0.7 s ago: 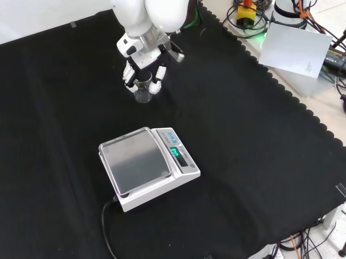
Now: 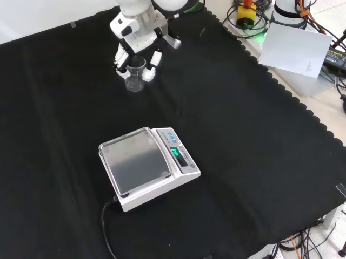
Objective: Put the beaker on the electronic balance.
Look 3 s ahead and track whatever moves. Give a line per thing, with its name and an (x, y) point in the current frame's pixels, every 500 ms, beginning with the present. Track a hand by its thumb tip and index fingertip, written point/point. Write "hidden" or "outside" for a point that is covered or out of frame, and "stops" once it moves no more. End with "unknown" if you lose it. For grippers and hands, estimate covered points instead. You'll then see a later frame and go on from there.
clear glass beaker: (135, 73) (129, 75) (132, 100) (136, 125) (139, 146) (139, 152) (139, 152)
white robot hand: (145, 77)/(128, 76) (141, 79)/(122, 78) (144, 103)/(126, 104) (147, 126)/(129, 131) (150, 146)/(132, 153) (153, 152)/(130, 162) (162, 153)/(114, 167)

